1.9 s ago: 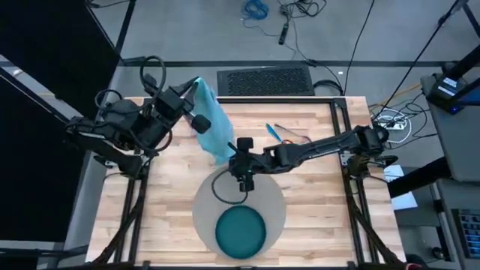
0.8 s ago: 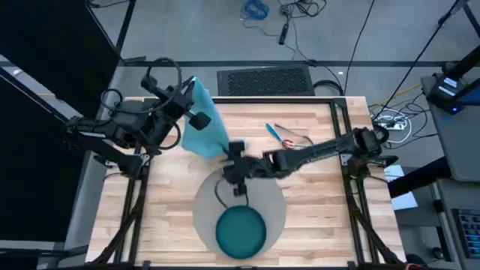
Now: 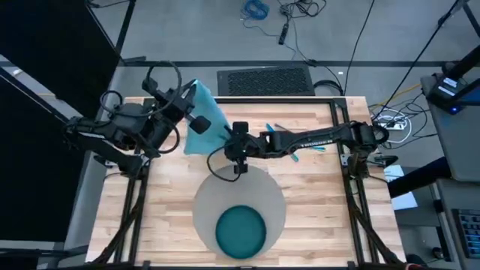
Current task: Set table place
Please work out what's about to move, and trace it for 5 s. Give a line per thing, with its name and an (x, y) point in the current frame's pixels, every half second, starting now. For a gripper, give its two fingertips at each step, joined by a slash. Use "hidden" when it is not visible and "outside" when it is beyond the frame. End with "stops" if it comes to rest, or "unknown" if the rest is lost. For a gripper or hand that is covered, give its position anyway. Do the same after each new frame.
light blue cloth napkin: (206, 123) (215, 125) (216, 129) (205, 132) (199, 129) (199, 128) (201, 128) (213, 130) (232, 139) (235, 148) (238, 151)
left gripper: (195, 79)/(197, 82) (191, 81)/(193, 83) (189, 82)/(190, 84) (184, 79)/(186, 81) (178, 75)/(181, 77) (179, 76)/(181, 78) (180, 76)/(182, 78) (181, 82)/(183, 83) (184, 101)/(186, 103) (188, 124)/(189, 126) (188, 132)/(190, 134)
right gripper: (224, 142)/(224, 149) (236, 137)/(236, 142) (244, 134)/(245, 142) (231, 148)/(233, 164) (211, 164)/(212, 181) (216, 158)/(216, 169) (220, 153)/(220, 161) (239, 142)/(239, 146) (265, 128)/(265, 131) (271, 132)/(270, 135) (274, 133)/(273, 137)

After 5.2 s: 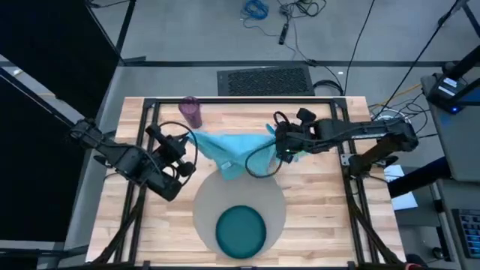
left gripper: (188, 133)/(190, 135) (199, 143)/(200, 145) (209, 141)/(211, 150) (215, 141)/(218, 153) (215, 140)/(218, 153) (213, 140)/(216, 151) (209, 139)/(212, 147) (206, 138)/(207, 142) (198, 138)/(198, 141) (188, 138)/(187, 142) (179, 147)/(178, 150)
right gripper: (276, 133)/(275, 137) (279, 138)/(277, 142) (272, 142)/(269, 152) (266, 151)/(264, 161) (262, 160)/(261, 169) (263, 158)/(262, 164) (267, 147)/(266, 152) (271, 136)/(270, 139) (278, 124)/(277, 127) (287, 112)/(286, 114) (288, 116)/(288, 118)

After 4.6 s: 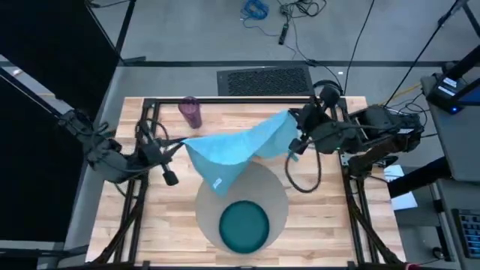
light blue cloth napkin: (239, 149) (236, 162) (232, 172) (229, 168) (220, 165) (218, 163) (215, 162) (214, 165) (214, 167) (216, 169) (217, 170)
left gripper: (186, 138)/(185, 142) (177, 149)/(176, 152) (169, 156)/(168, 159) (168, 148)/(167, 152) (169, 142)/(168, 145) (168, 137)/(167, 140) (166, 136)/(165, 139) (167, 138)/(167, 141) (169, 143)/(168, 146) (174, 155)/(174, 157) (180, 166)/(179, 168)
right gripper: (289, 110)/(288, 112) (288, 117)/(288, 120) (286, 122)/(286, 124) (278, 112)/(278, 114) (260, 103)/(260, 105) (254, 97)/(253, 99) (249, 98)/(248, 100) (244, 112)/(243, 114) (245, 124)/(244, 126) (252, 134)/(251, 136) (257, 139)/(256, 141)

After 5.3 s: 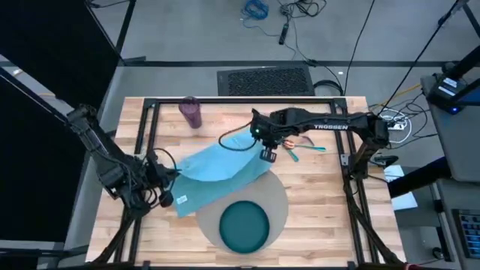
left gripper: (181, 170)/(180, 173) (181, 182)/(181, 184) (183, 190)/(182, 192) (183, 193)/(182, 196) (183, 193)/(182, 196) (184, 196)/(179, 203) (190, 179)/(192, 188) (213, 156)/(216, 165) (232, 130)/(234, 138) (245, 107)/(247, 114) (249, 104)/(250, 111)
right gripper: (259, 141)/(259, 143) (263, 149)/(262, 151) (265, 151)/(264, 154) (265, 151)/(264, 153) (266, 153)/(265, 155) (265, 151)/(268, 158) (268, 148)/(272, 157) (272, 156)/(271, 163) (272, 156)/(269, 164) (275, 162)/(272, 169) (276, 164)/(273, 171)

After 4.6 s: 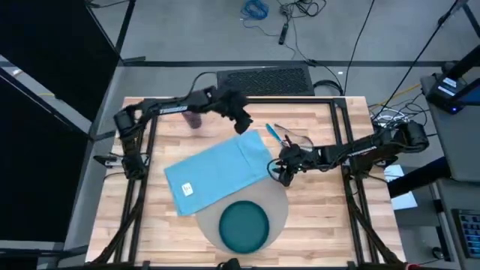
left gripper: (247, 102)/(250, 110) (249, 104)/(250, 111) (251, 106)/(251, 113) (229, 124)/(226, 136) (206, 148)/(200, 160) (199, 164)/(192, 175) (198, 177)/(191, 185) (201, 182)/(196, 189) (205, 187)/(200, 192) (207, 189)/(202, 195) (203, 185)/(197, 194)
right gripper: (276, 164)/(272, 170) (276, 165)/(273, 171) (277, 166)/(274, 172) (273, 168)/(270, 175) (265, 163)/(262, 170) (264, 159)/(261, 165) (263, 154)/(260, 160) (256, 145)/(254, 151) (250, 137)/(247, 143) (247, 120)/(243, 125) (235, 145)/(234, 153)

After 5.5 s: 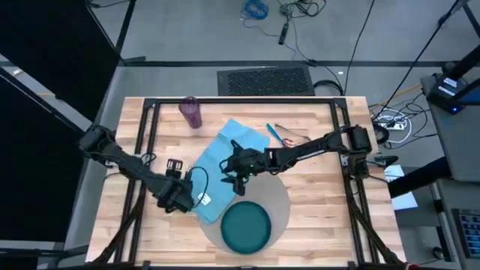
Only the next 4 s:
left gripper: (188, 188)/(186, 200) (188, 187)/(185, 199) (186, 189)/(184, 200) (185, 191)/(183, 199) (186, 191)/(185, 197) (187, 192)/(186, 195) (190, 187)/(190, 190) stops
right gripper: (221, 172)/(221, 180) (211, 192)/(211, 200) (209, 203)/(208, 212) (208, 208)/(207, 217) (207, 211)/(205, 219) (207, 211)/(205, 219) (209, 215)/(208, 225) (212, 214)/(210, 224) (215, 216)/(214, 224)

